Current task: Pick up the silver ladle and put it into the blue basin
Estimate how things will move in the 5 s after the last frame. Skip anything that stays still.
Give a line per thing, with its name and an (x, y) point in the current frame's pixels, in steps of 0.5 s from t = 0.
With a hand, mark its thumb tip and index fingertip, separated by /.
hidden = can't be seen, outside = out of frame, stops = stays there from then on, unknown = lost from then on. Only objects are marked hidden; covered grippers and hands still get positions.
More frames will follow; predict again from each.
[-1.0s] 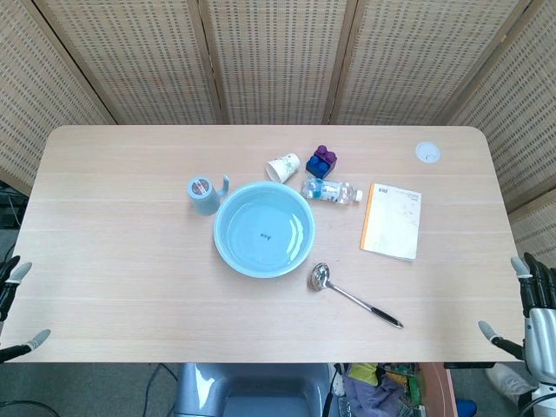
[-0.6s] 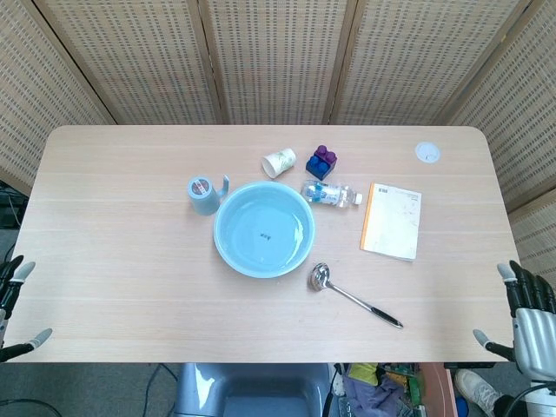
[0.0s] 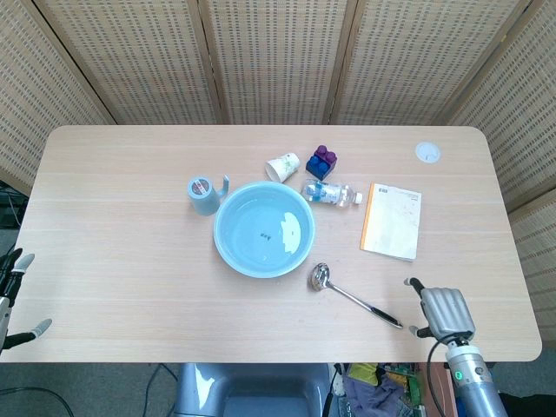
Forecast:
right robot hand: (412, 329)/(407, 282) (382, 328)/(374, 294) (387, 321)/(382, 291) (391, 316)/(388, 289) (396, 304)/(393, 280) (386, 302)/(381, 283) (386, 300)/(381, 284) (385, 300)/(381, 285) stops

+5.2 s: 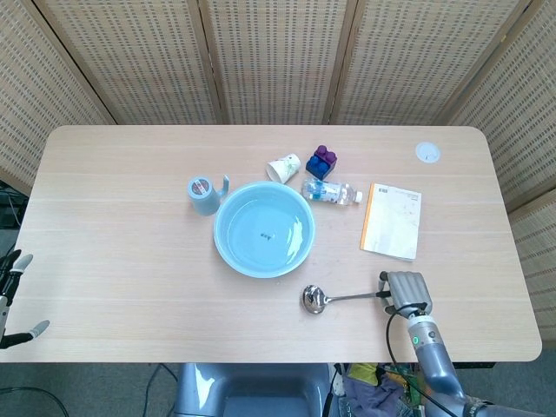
silver ladle with black handle: (352, 297) (357, 289) (346, 261) (309, 220) (281, 203) (283, 202) (284, 213) (280, 223) (279, 235) (286, 234) (289, 221)
left robot hand: (48, 322)/(32, 255) (49, 322)/(33, 256) (50, 319)/(34, 253) (50, 313)/(34, 247) (46, 308)/(28, 243) (43, 306)/(23, 242) (43, 306)/(23, 241) (43, 305)/(23, 241) (45, 306)/(26, 241) (47, 308)/(30, 243) (50, 308)/(33, 244)
right robot hand: (383, 299)/(381, 289) (390, 285)/(387, 276) (380, 252)/(376, 242) (343, 211)/(337, 201) (307, 198)/(302, 186) (302, 193)/(297, 182) (301, 205)/(296, 194) (297, 216)/(293, 205) (297, 229)/(294, 217) (306, 229)/(303, 218) (311, 217)/(307, 205)

